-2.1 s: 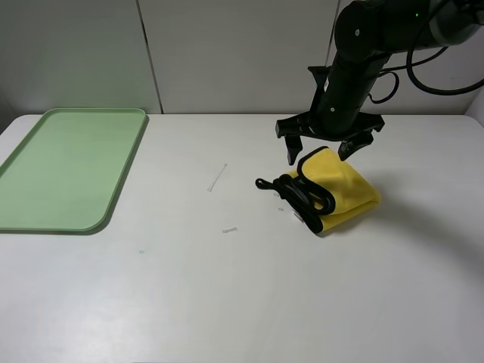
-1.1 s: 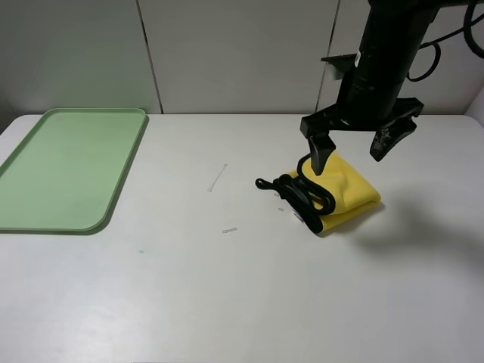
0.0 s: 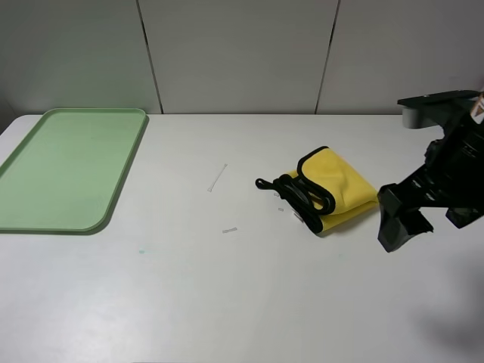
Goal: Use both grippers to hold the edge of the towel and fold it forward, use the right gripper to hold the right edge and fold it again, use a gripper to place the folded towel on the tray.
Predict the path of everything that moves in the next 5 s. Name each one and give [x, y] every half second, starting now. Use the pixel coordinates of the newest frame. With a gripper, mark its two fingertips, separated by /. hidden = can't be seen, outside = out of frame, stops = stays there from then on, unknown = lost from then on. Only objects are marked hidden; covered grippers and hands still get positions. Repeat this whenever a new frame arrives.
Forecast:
right gripper: [388, 250]/[458, 228] [434, 274]/[482, 257] outside outside outside outside outside outside outside outside outside

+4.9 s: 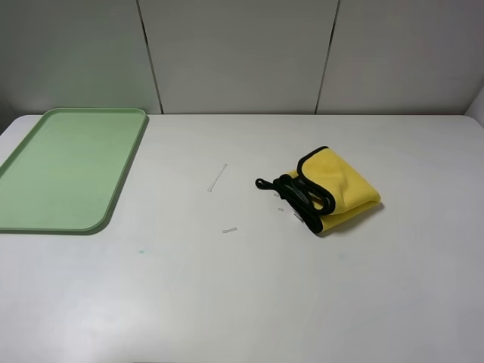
folded yellow towel with black trim: [330, 190] [330, 190] [330, 190] [330, 190] [330, 190] [330, 190] [330, 190] [330, 190] [330, 191] [328, 191] [310, 187]
left gripper: outside outside [119, 114]/[181, 119] [186, 146]/[249, 153] [247, 180]/[305, 188] [270, 192]/[324, 200] [278, 196]/[327, 206] [278, 203]/[325, 212] [291, 207]/[314, 211] [297, 207]/[303, 208] [279, 197]/[285, 197]

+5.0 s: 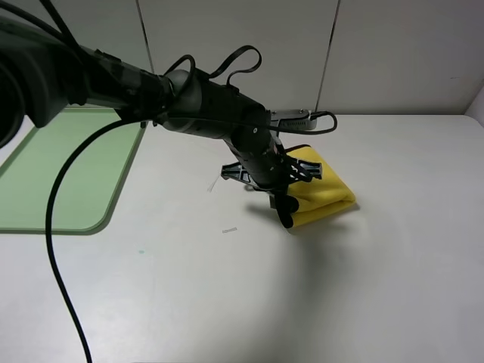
folded yellow towel with black trim: [309, 187] [271, 174] [234, 160] [198, 152] [162, 144] [127, 138] [92, 142] [75, 146] [75, 146] [68, 153] [65, 154]
left gripper: [278, 196]/[284, 197] [241, 173]/[247, 174] [206, 154]/[213, 155] [170, 146]/[176, 146] [133, 137]/[140, 138] [95, 133]/[102, 133] [57, 140]/[64, 139] [37, 143]/[44, 143] [38, 144]/[45, 142] [22, 145]/[65, 142] [17, 142]/[76, 138]

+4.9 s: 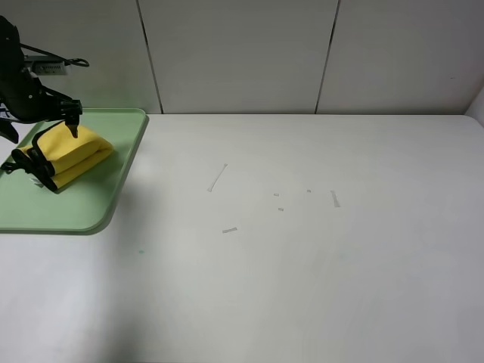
left gripper: [17, 142]/[76, 138] [16, 142]/[76, 139] [17, 143]/[76, 141] [18, 145]/[77, 144] [20, 147]/[78, 147] [12, 135]/[68, 135] [0, 118]/[54, 118] outside outside outside outside

